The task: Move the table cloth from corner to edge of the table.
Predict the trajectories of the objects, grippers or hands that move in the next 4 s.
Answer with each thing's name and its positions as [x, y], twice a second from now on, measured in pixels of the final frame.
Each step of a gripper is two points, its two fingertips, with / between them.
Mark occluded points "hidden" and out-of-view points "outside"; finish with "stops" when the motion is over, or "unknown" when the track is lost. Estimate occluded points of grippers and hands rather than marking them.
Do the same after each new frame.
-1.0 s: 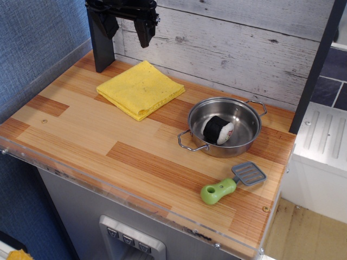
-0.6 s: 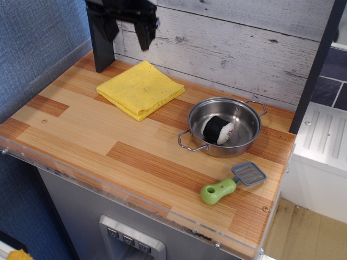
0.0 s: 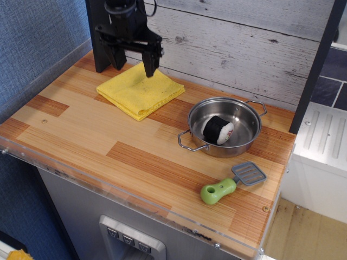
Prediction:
yellow folded cloth: [140, 90] [140, 90] [139, 93] [123, 105] [100, 123] [79, 136] [77, 140] stops
black robot gripper: [119, 70]/[150, 77] [117, 84]/[147, 93] [118, 91]/[146, 99] [100, 103]/[130, 111] [76, 119]/[107, 128] [55, 132]/[88, 142] [52, 139]/[87, 146] [59, 107]/[95, 113] [59, 97]/[96, 103]

